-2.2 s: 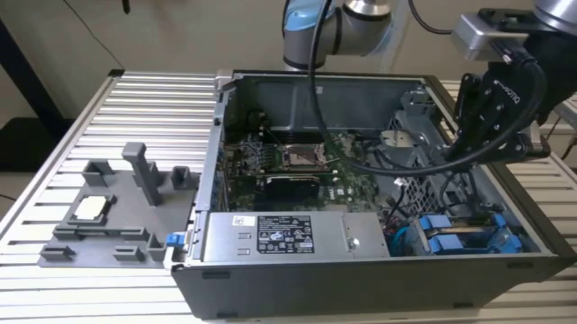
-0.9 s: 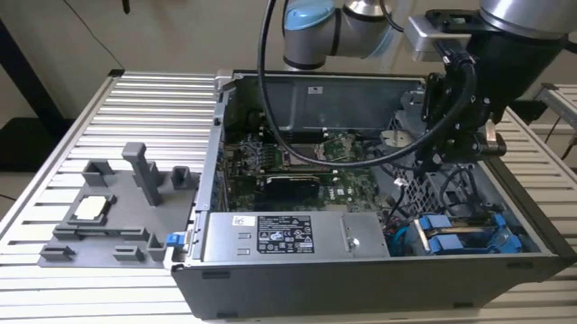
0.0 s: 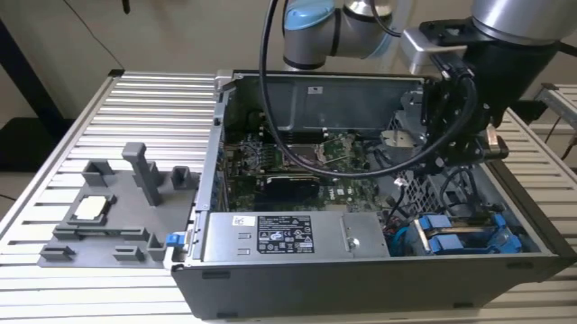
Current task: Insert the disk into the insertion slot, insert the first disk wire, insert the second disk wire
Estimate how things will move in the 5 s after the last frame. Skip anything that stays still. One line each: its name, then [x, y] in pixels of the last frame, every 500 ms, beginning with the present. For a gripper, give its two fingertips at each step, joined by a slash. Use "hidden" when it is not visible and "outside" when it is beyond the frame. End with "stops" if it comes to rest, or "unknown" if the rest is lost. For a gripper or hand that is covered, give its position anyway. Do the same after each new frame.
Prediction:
gripper: [426, 160]/[432, 170] [420, 163]/[426, 173] [414, 165]/[419, 174] [415, 165]/[421, 175] [415, 167]/[421, 177] [414, 167]/[419, 176] [413, 166]/[419, 176] stops

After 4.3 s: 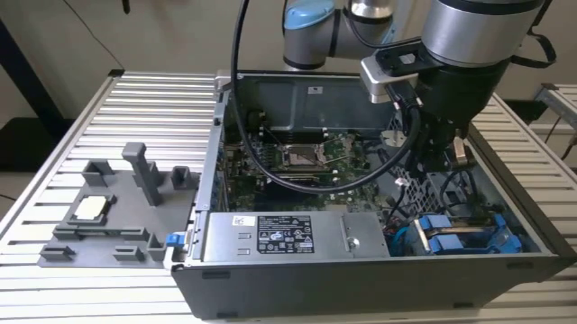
black disk wire with white tag: [402, 192] [404, 193] [406, 194] [408, 195] [412, 197] [417, 199] [418, 200] [420, 200] stops
gripper: [415, 169]/[417, 173] [415, 169]/[417, 172] [417, 170]/[419, 174] [425, 177]/[427, 181] [434, 186]/[436, 190] [441, 192]/[443, 196] [445, 195]/[448, 199] [451, 196]/[453, 200] [455, 197]/[457, 201] stops

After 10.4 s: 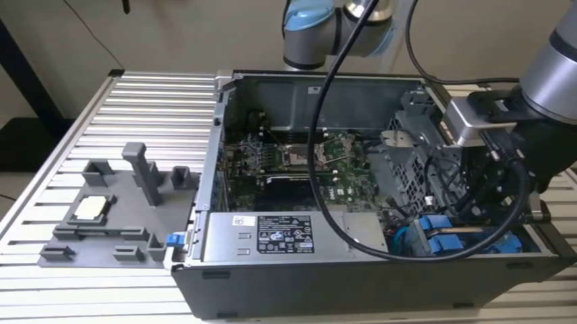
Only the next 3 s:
gripper: [464, 209]/[467, 214] [463, 211]/[466, 215] [463, 211]/[465, 215] [462, 208]/[467, 218] [469, 200]/[474, 209] [478, 190]/[483, 199] [479, 187]/[485, 197]

